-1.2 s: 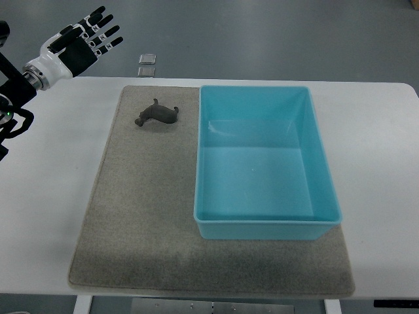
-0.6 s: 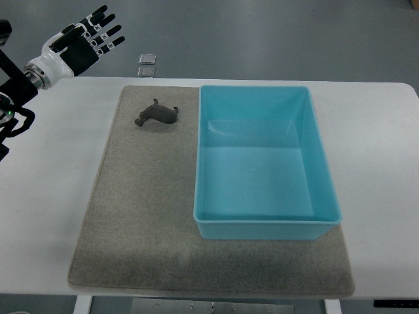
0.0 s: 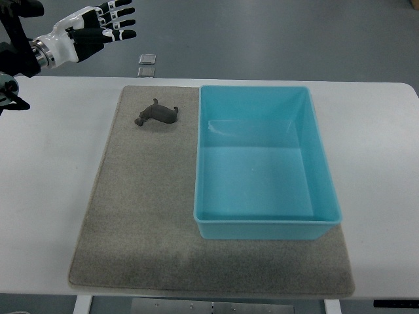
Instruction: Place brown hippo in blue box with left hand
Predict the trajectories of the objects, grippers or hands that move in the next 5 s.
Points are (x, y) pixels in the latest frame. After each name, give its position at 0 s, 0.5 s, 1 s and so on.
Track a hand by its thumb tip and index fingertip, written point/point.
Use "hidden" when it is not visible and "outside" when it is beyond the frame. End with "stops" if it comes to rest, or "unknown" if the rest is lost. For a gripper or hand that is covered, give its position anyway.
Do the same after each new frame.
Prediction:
brown toy hippo: (158, 114) (158, 114) (158, 114) (158, 114) (158, 114) (158, 114) (158, 114) (158, 116) (160, 115) (160, 114) (156, 103)
black and white robot hand: (136, 34)/(131, 1) (156, 83)/(165, 36) (149, 105)/(166, 59) (148, 122)/(169, 80) (158, 125)/(179, 86) (158, 126)/(176, 99) (160, 129)/(177, 110) (161, 126)/(171, 111) (162, 125)/(172, 110) (164, 123)/(173, 108) (160, 113)/(168, 97)

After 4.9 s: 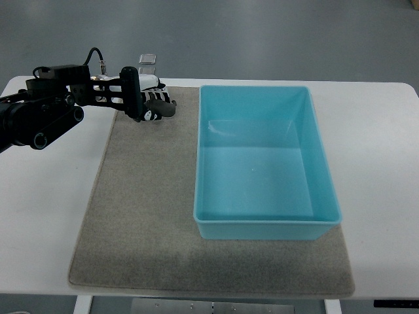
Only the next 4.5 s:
brown toy hippo: (156, 109) (153, 84) (180, 64) (228, 105) (238, 128) (238, 146) (238, 157) stops
black and white robot hand: (160, 118)/(169, 103) (157, 94)/(165, 78) (183, 76)/(196, 59) (227, 117)/(243, 102) (231, 109)/(248, 79) (226, 88)/(242, 39) (202, 53)/(209, 9) (149, 21)/(146, 1) (119, 17)/(117, 4) (113, 18)/(112, 7)

